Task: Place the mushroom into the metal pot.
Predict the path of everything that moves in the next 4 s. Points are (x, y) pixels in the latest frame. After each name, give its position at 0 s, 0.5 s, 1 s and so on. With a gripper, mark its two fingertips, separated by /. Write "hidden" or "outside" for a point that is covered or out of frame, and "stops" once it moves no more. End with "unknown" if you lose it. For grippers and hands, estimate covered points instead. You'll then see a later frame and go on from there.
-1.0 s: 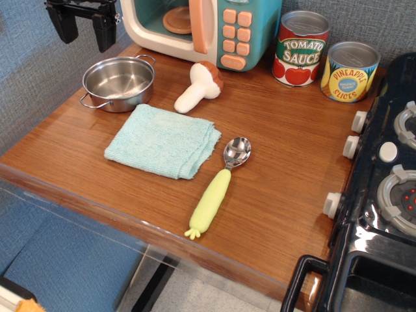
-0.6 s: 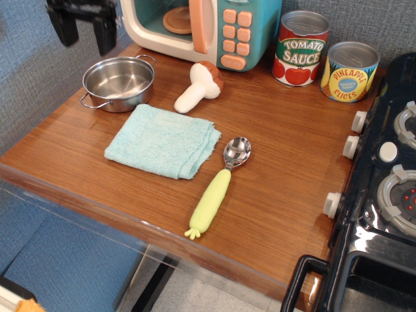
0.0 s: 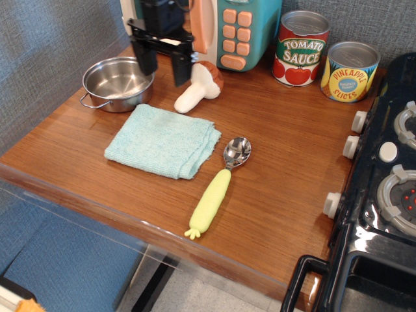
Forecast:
white and brown toy mushroom: (201, 86) (201, 86) (202, 87) (197, 85) (198, 55) (171, 62) (144, 69) (118, 77) (110, 78)
black robot gripper: (148, 74)/(181, 84) (168, 75)/(202, 88) (168, 92)/(202, 104) (173, 105)/(194, 113) (181, 77)/(197, 80) (148, 75)/(171, 78) (114, 72)/(144, 76) (81, 70)/(118, 74) (90, 39)/(126, 48)

